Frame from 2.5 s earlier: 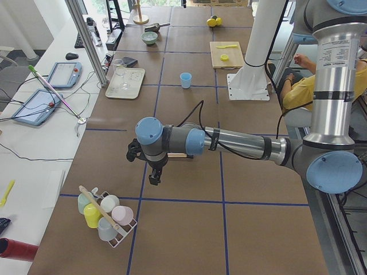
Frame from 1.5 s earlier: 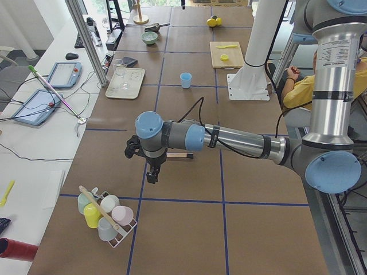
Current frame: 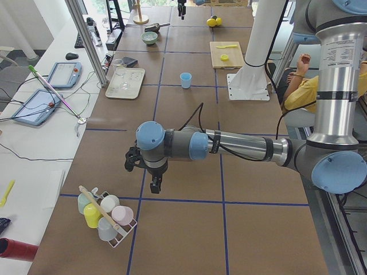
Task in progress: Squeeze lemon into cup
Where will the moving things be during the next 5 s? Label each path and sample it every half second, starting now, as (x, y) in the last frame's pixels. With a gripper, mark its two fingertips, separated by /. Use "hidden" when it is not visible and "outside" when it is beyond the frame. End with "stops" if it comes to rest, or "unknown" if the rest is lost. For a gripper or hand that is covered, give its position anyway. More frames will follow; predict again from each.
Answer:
robot's left gripper: (158, 190)/(163, 169) (157, 185)/(162, 165) (155, 182)/(160, 162) (154, 181)/(160, 162) (154, 181)/(160, 161) (155, 178)/(161, 158) stops
robot's right gripper: (183, 22)/(180, 19) (187, 34)/(187, 32) (201, 43)/(202, 40) (213, 50)/(213, 46) (221, 56)/(221, 51) (222, 58)/(221, 53) (223, 59)/(222, 54) (224, 60)/(223, 55) stops

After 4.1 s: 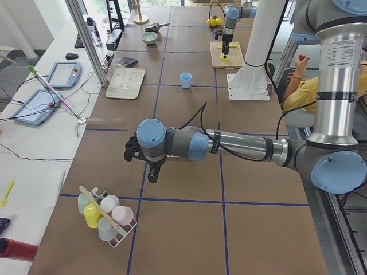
yellow lemon slice: (224, 57) (224, 57) (224, 57) (224, 57) (223, 56) (221, 55) (217, 54) (208, 56) (199, 61) (189, 67) (184, 71)
robot's right gripper: (225, 61)/(223, 55) (225, 61)/(224, 56) (225, 62)/(224, 56) (225, 61)/(224, 58) (224, 61)/(223, 57) (223, 60)/(223, 57) (219, 58)/(219, 56) (209, 60)/(209, 58) (195, 67)/(197, 65) (183, 74)/(185, 72) (183, 77)/(185, 74)

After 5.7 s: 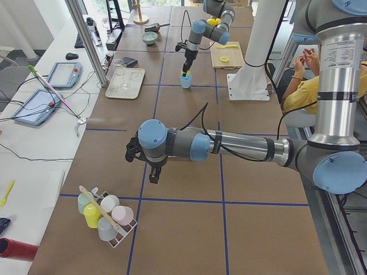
metal muddler with black tip: (174, 155) (174, 155) (174, 155) (174, 155) (174, 155) (174, 152) (174, 145) (173, 137) (171, 117) (170, 81) (175, 62)
robot's left gripper: (156, 178)/(162, 158) (154, 176)/(160, 157) (156, 165)/(163, 148) (167, 156)/(170, 141) (167, 162)/(169, 148) (167, 160)/(169, 148) (168, 156)/(169, 150) (167, 150)/(168, 146) (163, 121)/(165, 117) (163, 74)/(166, 71) (170, 50)/(173, 47)
robot's right gripper: (185, 78)/(187, 74) (184, 77)/(187, 73) (181, 61)/(185, 58) (180, 49)/(184, 45) (180, 45)/(183, 40) (180, 45)/(183, 40) (180, 45)/(183, 41) (180, 46)/(183, 41) (180, 45)/(183, 41) (179, 42)/(182, 37) (178, 38)/(181, 33)

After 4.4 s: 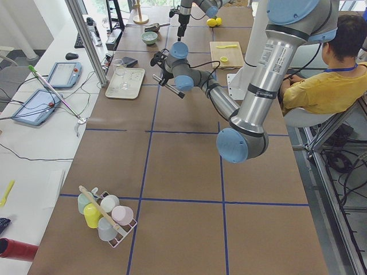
metal muddler with black tip: (169, 86) (174, 67) (178, 50) (175, 56) (178, 61) (180, 67) (181, 69) (182, 70) (177, 56) (171, 51) (165, 70)
robot's left gripper: (162, 86)/(165, 83) (169, 55)/(172, 52) (173, 51)/(175, 48) (171, 54)/(173, 51) (174, 60)/(176, 57) (176, 65)/(179, 63) (177, 68)/(179, 66) (178, 67)/(180, 65) (176, 51)/(178, 50) (163, 50)/(166, 48) (154, 72)/(156, 70)
robot's right gripper: (179, 43)/(183, 38) (178, 39)/(181, 34) (178, 38)/(181, 33) (178, 36)/(181, 32) stops

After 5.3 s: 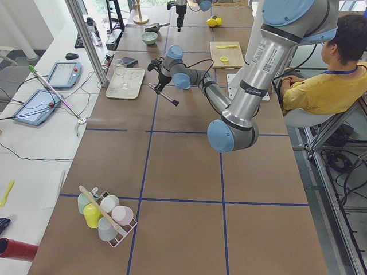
metal muddler with black tip: (163, 95) (168, 120) (173, 144) (173, 153) (173, 157) (173, 159) (173, 159) hidden hidden hidden hidden
robot's left gripper: (157, 93)/(159, 91) (156, 123)/(158, 120) (167, 150)/(167, 146) (167, 157)/(168, 153) (166, 161)/(167, 157) (166, 163)/(167, 157) (164, 161)/(165, 153) (147, 168)/(151, 158) (145, 192)/(151, 174) (153, 199)/(158, 178) (157, 192)/(159, 172)
robot's right gripper: (179, 34)/(181, 29) (179, 29)/(181, 24) (179, 25)/(180, 20) (179, 25)/(180, 20) (179, 25)/(180, 20) (179, 25)/(180, 20) (179, 25)/(180, 20) (178, 20)/(178, 16) (179, 12)/(179, 8) (184, 12)/(183, 8) (184, 11)/(184, 7)

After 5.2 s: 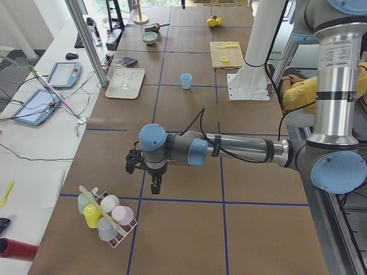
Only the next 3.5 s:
robot's left gripper: (157, 191)/(160, 171) (159, 191)/(164, 172) (163, 195)/(169, 175) (158, 191)/(165, 171) stops

